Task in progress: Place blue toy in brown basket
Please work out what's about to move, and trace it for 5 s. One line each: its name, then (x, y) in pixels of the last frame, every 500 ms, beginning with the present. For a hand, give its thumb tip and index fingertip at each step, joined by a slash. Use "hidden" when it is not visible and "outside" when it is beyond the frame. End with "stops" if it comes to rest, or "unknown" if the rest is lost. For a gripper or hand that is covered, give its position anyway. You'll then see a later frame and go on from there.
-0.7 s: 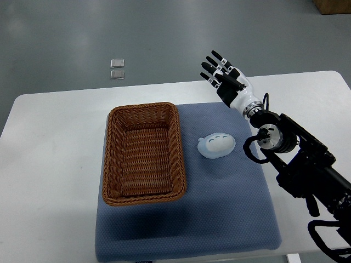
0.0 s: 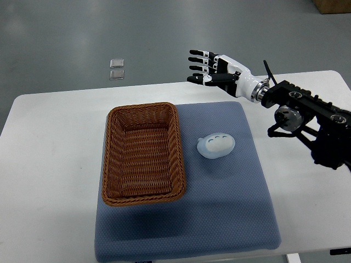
light blue plush toy: (217, 146) (217, 146) (217, 146) (217, 146) (212, 132) (186, 111) (128, 139) (142, 149) (144, 152) stops
white and black robot hand: (188, 79)/(190, 52) (210, 117)/(195, 91) (226, 145)/(202, 120) (229, 153)/(210, 130) (223, 140)/(209, 119) (197, 118)/(184, 95) (140, 146)/(126, 123) (154, 157)/(138, 135) (150, 154)/(131, 128) (151, 104)/(141, 72) (203, 74)/(200, 46)

